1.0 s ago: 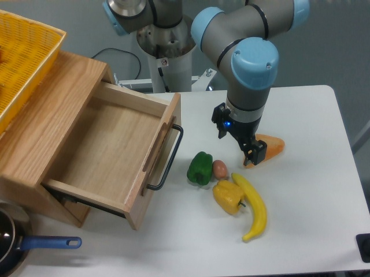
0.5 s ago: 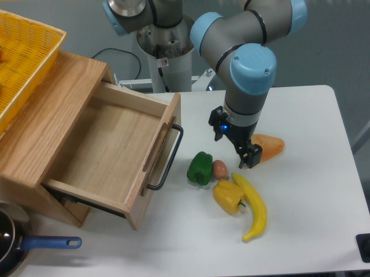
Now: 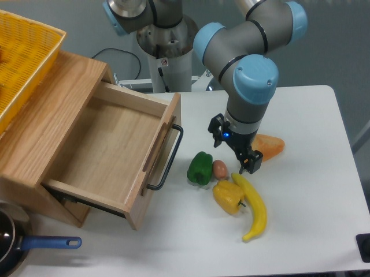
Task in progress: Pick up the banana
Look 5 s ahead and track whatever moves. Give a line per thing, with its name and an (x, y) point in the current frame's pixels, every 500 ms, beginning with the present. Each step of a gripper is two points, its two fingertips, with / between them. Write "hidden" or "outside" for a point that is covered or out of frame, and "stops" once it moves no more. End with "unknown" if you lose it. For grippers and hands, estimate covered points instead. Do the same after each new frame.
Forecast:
gripper: (242, 171)/(219, 146) (248, 181)/(221, 160) (269, 197)/(238, 180) (276, 204)/(244, 192) (279, 212)/(247, 201) (284, 212)/(253, 202) (279, 213)/(247, 204) (277, 214)/(246, 205) (277, 216)/(246, 206) (278, 216)/(247, 206) (284, 216)/(253, 207)

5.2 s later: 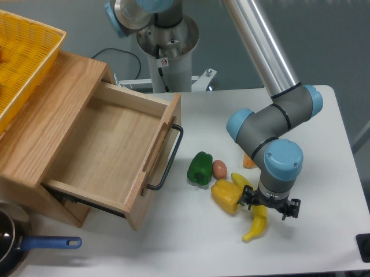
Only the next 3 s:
yellow banana: (256, 206) (256, 206) (256, 206) (258, 205) (260, 203) (260, 199) (257, 187)
gripper: (283, 216)/(252, 207) (280, 216)/(249, 207) (277, 215)/(250, 207) (270, 213)/(254, 209) (268, 212)/(257, 209) (269, 211)/(259, 208) (266, 201)/(256, 195)

